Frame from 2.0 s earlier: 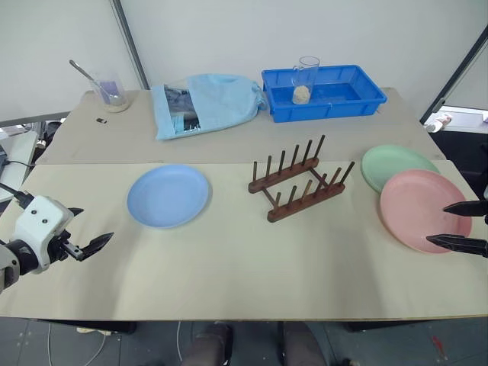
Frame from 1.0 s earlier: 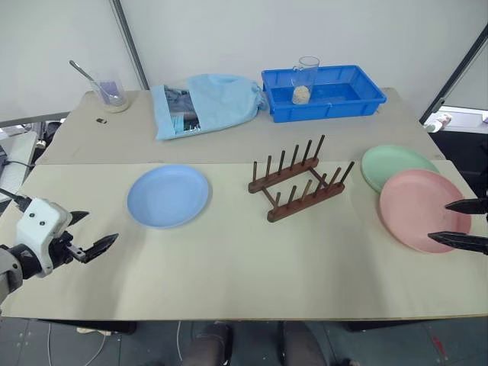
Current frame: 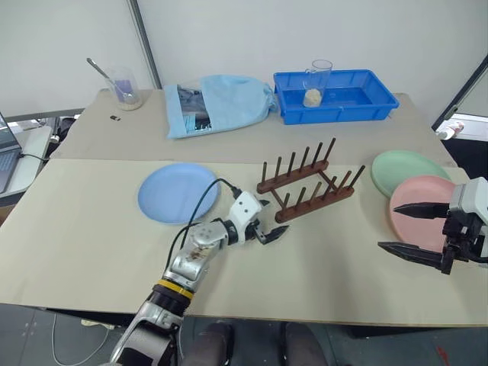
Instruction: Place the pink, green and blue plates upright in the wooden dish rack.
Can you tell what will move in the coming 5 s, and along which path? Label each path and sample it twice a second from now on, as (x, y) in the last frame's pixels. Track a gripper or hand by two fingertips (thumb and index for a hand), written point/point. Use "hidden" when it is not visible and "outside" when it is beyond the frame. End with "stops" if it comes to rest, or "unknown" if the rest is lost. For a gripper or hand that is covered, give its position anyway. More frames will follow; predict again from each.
wooden dish rack: (310, 185) (310, 186) (310, 187) (326, 207) (332, 211) (331, 210) (330, 209) (324, 192) (321, 181) stops
left gripper: (270, 202)/(289, 226) (275, 208)/(289, 225) (281, 214)/(288, 224) (286, 223)/(288, 236) (281, 211)/(283, 241) (277, 220)/(278, 243) (288, 230)/(291, 237) (285, 211)/(287, 218) (282, 201)/(282, 211) (272, 210)/(269, 241) (272, 212)/(266, 254)
right gripper: (393, 210)/(377, 243) (392, 211)/(375, 245) (391, 213)/(373, 247) (410, 242)/(393, 278) (406, 238)/(388, 274) (388, 235)/(375, 261) (364, 236)/(358, 242) (354, 217)/(349, 223) (356, 207)/(347, 213) (393, 217)/(369, 225) (404, 224)/(385, 228)

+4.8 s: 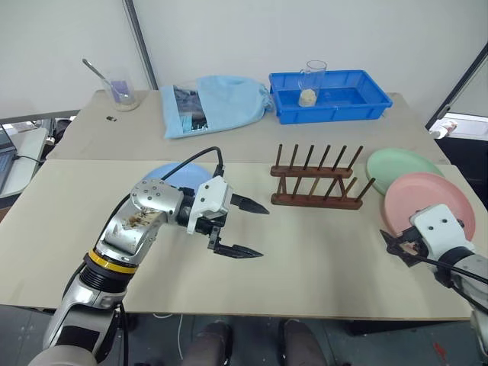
pink plate: (430, 213) (437, 211) (449, 152) (423, 116) (385, 118) (382, 124) (376, 132) (376, 138) (371, 144) (365, 149) (363, 153)
left gripper: (270, 213)/(264, 255) (276, 209)/(269, 252) (269, 189)/(269, 230) (266, 173)/(270, 215) (269, 167)/(274, 209) (271, 165)/(277, 207) (272, 165)/(279, 206) (275, 163)/(282, 205) (280, 168)/(286, 212) (286, 173)/(289, 220) (290, 177)/(293, 225)
right gripper: (406, 224)/(380, 230) (401, 221)/(395, 223) (418, 174)/(411, 176) (411, 130)/(407, 133) (395, 110)/(393, 114) (396, 109)/(394, 112) (393, 113)/(390, 116) (392, 109)/(389, 112) (391, 139)/(384, 144) (390, 168)/(380, 177) (387, 187)/(374, 199)

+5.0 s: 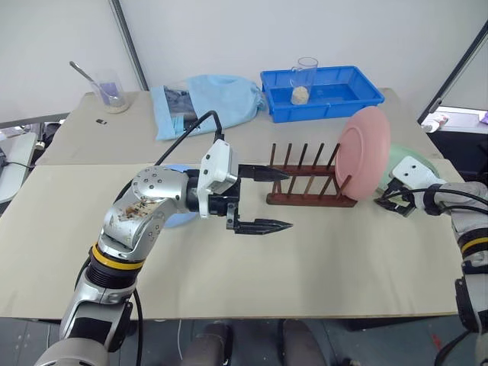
green plate: (400, 172) (402, 169) (445, 77) (401, 76) (331, 109) (327, 129) (325, 144) (323, 148) stops
blue plate: (168, 197) (168, 197) (163, 198) (163, 197) (165, 195) (163, 196) (164, 196) (164, 195) (165, 194) (166, 192) (185, 165)
left gripper: (291, 177)/(293, 225) (288, 172)/(292, 220) (264, 165)/(273, 208) (249, 164)/(259, 206) (239, 165)/(249, 207) (243, 167)/(253, 208) (246, 167)/(256, 208) (174, 169)/(199, 188) (127, 184)/(155, 183) (143, 211)/(151, 206) (154, 181)/(160, 176)
right gripper: (387, 188)/(374, 200) (388, 185)/(381, 195) (431, 109)/(425, 115) (396, 96)/(391, 101) (336, 109)/(334, 112) (332, 121)/(330, 124) (329, 114)/(327, 117) (324, 124)/(314, 148) (316, 136)/(302, 176) (307, 143)/(296, 183) (276, 143)/(270, 182)

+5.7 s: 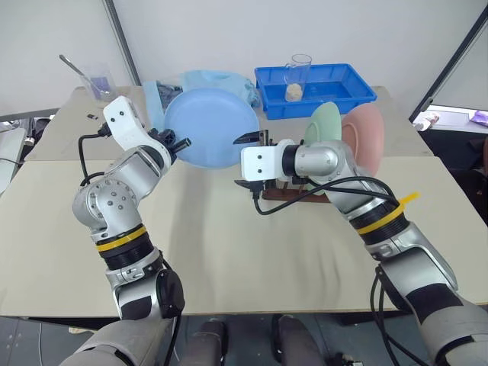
wooden dish rack: (307, 174) (300, 173) (292, 172) (296, 172) (295, 172) (290, 171) (287, 171) stops
pink plate: (357, 149) (348, 147) (338, 145) (343, 146) (342, 145) (335, 144) (332, 144) (328, 144) stops
green plate: (321, 148) (312, 147) (303, 146) (308, 146) (306, 146) (300, 145) (297, 145) (293, 144) stops
blue plate: (211, 128) (210, 129) (205, 127) (206, 90) (231, 77) (259, 109) (265, 114) (262, 114) (260, 113) (260, 117) (261, 130)
left gripper: (169, 140)/(173, 133) (145, 132)/(157, 124) (111, 119)/(133, 110) (136, 143)/(163, 157) (183, 152)/(205, 181) (197, 156)/(215, 188) (204, 150)/(220, 185) (204, 146)/(221, 181) (203, 145)/(220, 181) (205, 143)/(221, 179) (205, 140)/(222, 177)
right gripper: (233, 143)/(234, 181) (227, 151)/(230, 170) (223, 157)/(226, 162) (225, 127)/(220, 134) (243, 119)/(235, 121) (255, 130)/(252, 133) (262, 130)/(258, 132) (257, 125)/(254, 127) (256, 123)/(253, 126) (255, 125)/(252, 127) (260, 128)/(253, 132)
human hand: outside outside (475, 195)/(485, 210) (481, 198)/(486, 209) (464, 192)/(470, 204) (457, 189)/(466, 197) (460, 192)/(469, 201) (467, 194)/(475, 203) (467, 192)/(476, 201) (465, 187)/(475, 198) (459, 187)/(476, 207)

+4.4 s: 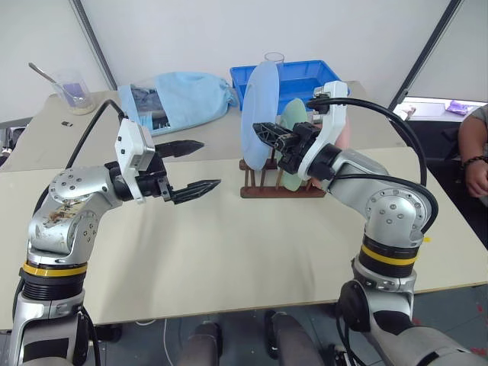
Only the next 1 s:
blue plate: (259, 115) (261, 127) (260, 142)
right gripper: (255, 123)/(252, 125) (255, 133)/(252, 135) (280, 107)/(254, 119)
human hand: (467, 187)/(476, 196) (456, 186)/(474, 207) (473, 193)/(482, 206)

